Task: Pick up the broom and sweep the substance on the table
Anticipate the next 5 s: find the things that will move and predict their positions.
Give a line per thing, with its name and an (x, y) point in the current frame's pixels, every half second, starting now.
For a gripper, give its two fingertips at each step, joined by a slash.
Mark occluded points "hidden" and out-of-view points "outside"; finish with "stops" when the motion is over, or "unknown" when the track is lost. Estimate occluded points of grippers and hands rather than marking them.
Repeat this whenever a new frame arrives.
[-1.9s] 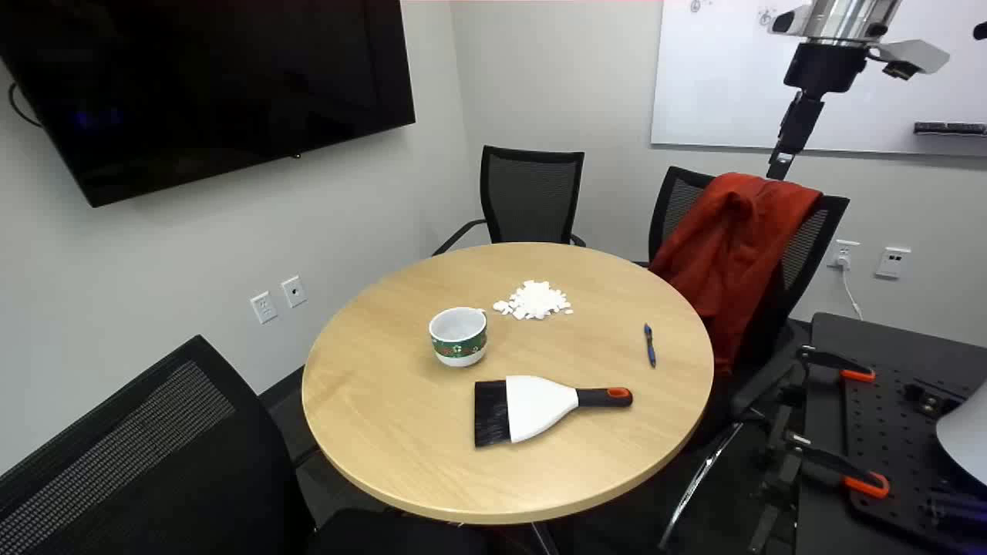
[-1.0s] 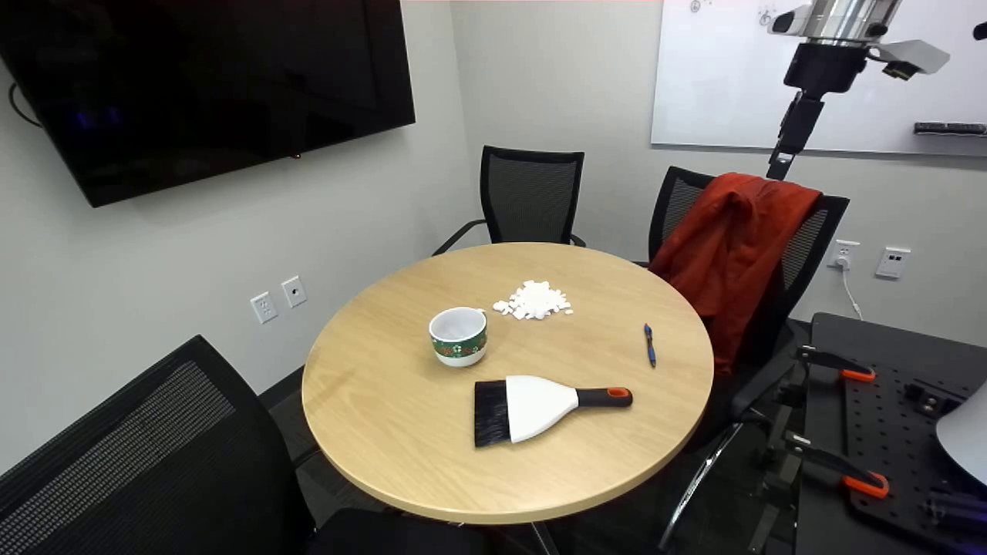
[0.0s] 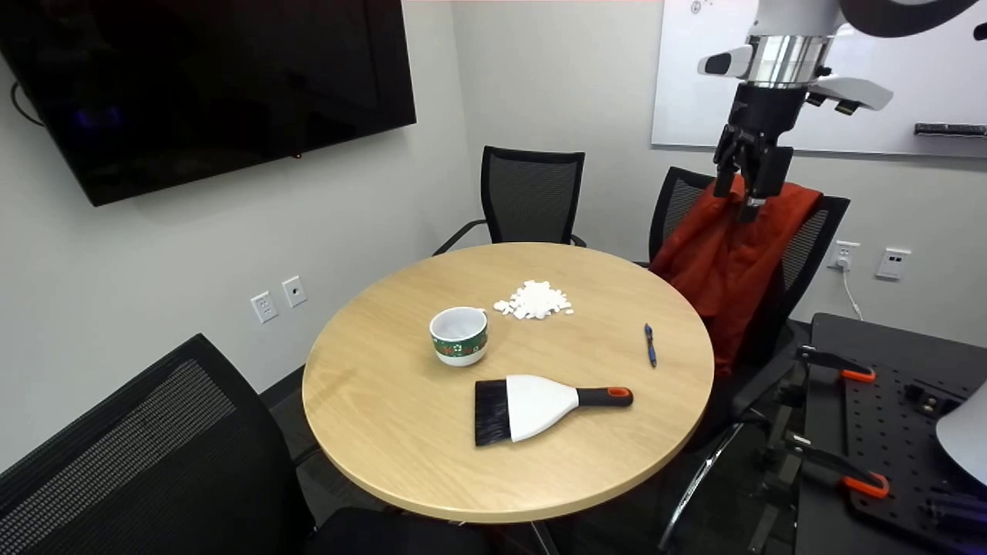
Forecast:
gripper: (717, 197)/(741, 219) (706, 198)/(728, 221) (645, 257)/(664, 285) (641, 309)/(665, 340) (641, 311)/(664, 342) (633, 309)/(657, 340) (628, 312)/(649, 343) (630, 319)/(651, 351) (619, 335)/(635, 367) (607, 348)/(620, 381) (602, 361)/(615, 395)

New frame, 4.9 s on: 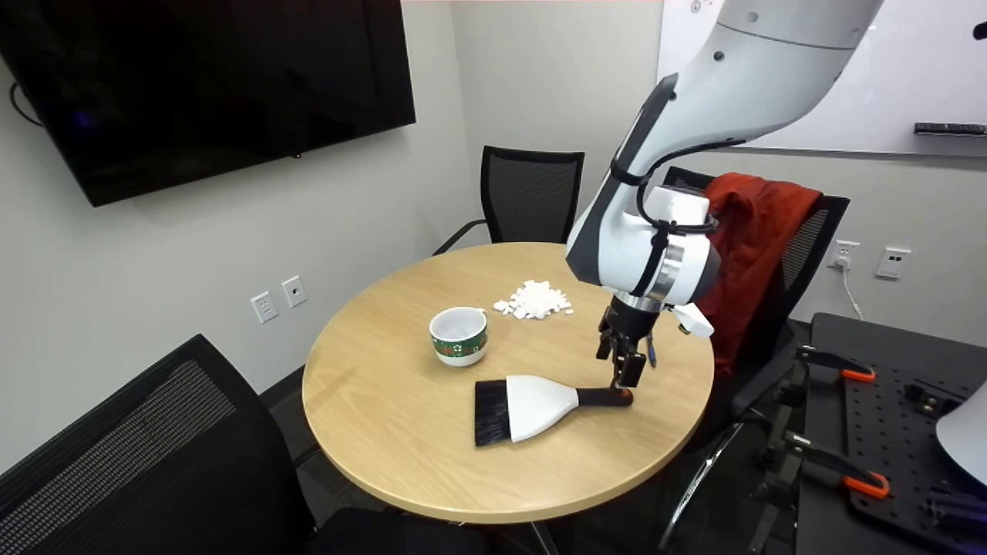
white hand broom with black handle: (543, 407) (543, 407) (543, 407) (543, 407) (543, 407) (544, 407) (545, 407) (565, 399) (585, 362) (593, 311) (597, 290)
gripper: (603, 358)/(616, 392) (598, 366)/(610, 401) (590, 373)/(603, 407) (585, 381)/(594, 408) (582, 385)/(591, 411) (580, 394)/(587, 413) (579, 396)/(584, 410) (602, 385)/(609, 399) (622, 347)/(629, 360) (631, 303)/(632, 315) (636, 278)/(633, 288)

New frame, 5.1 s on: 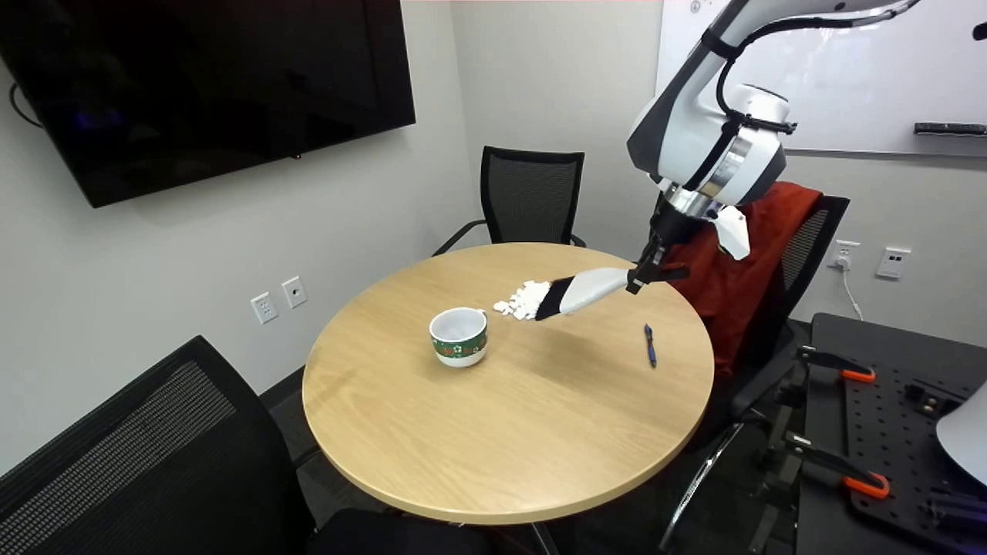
white hand broom with black handle: (598, 287) (583, 257) (562, 236) (540, 237) (526, 253) (523, 259) (523, 274) (534, 282) (550, 288) (567, 293) (573, 284)
pile of white scraps: (534, 301) (534, 301) (534, 301) (534, 301) (534, 301) (534, 301) (534, 301) (535, 302) (545, 309) (558, 318) (566, 324)
gripper: (636, 280)/(634, 290) (625, 263)/(619, 270) (594, 226)/(586, 230) (568, 235)/(559, 238) (551, 248)/(541, 252) (546, 254)/(536, 258) (546, 268)/(537, 273) (559, 277)/(550, 283) (586, 287)/(576, 294) (614, 304)/(604, 312) (597, 263)/(586, 269)

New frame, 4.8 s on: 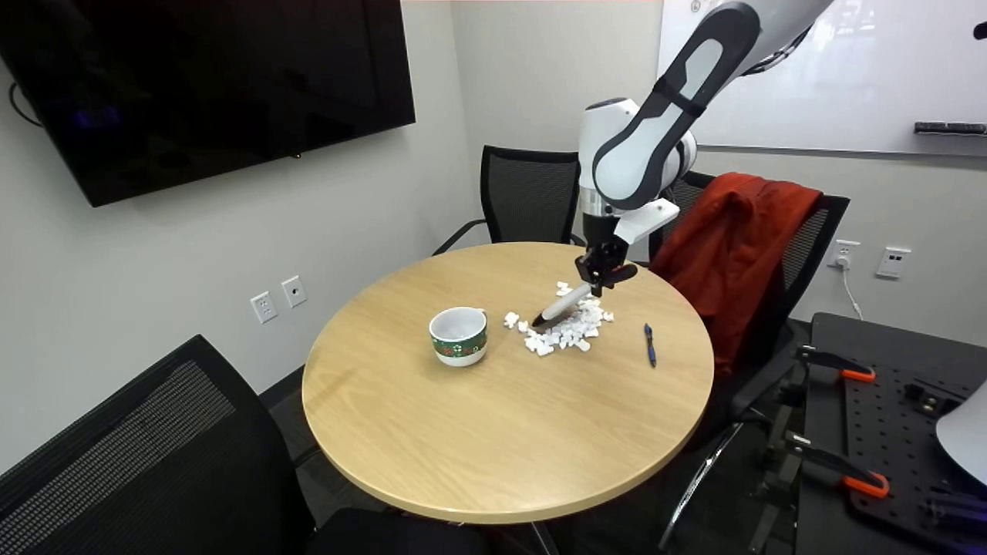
white hand broom with black handle: (577, 296) (568, 267) (559, 238) (552, 249) (556, 267) (567, 278) (579, 288) (565, 271) (541, 265) (532, 281) (533, 299)
gripper: (607, 287)/(597, 294) (593, 232)/(581, 236) (588, 231)/(575, 233) (579, 248)/(566, 250) (582, 263)/(570, 266) (591, 271)/(578, 276) (611, 285)/(599, 291) (593, 258)/(582, 264) (569, 257)/(561, 264) (560, 270)/(553, 278) (558, 288)/(552, 296)

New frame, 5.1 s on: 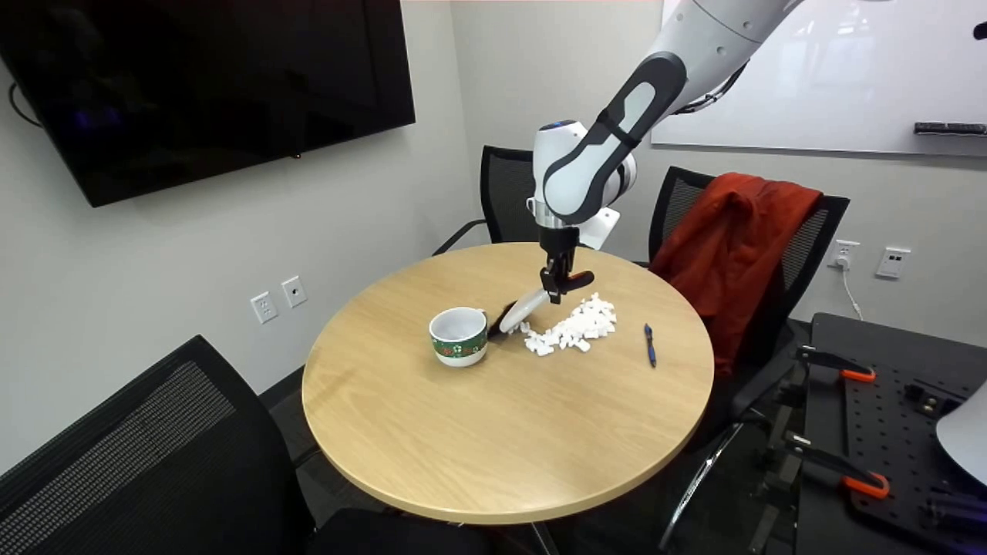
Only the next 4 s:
white hand broom with black handle: (534, 304) (545, 300) (555, 296) (554, 289) (544, 279) (534, 269) (527, 283) (528, 290) (529, 291)
gripper: (561, 293)/(555, 301) (592, 303)/(587, 312) (605, 292)/(600, 300) (572, 265)/(564, 272) (563, 247)/(551, 252) (557, 265)/(543, 266) (550, 294)/(537, 295) (547, 302)/(530, 303) (549, 290)/(516, 292)

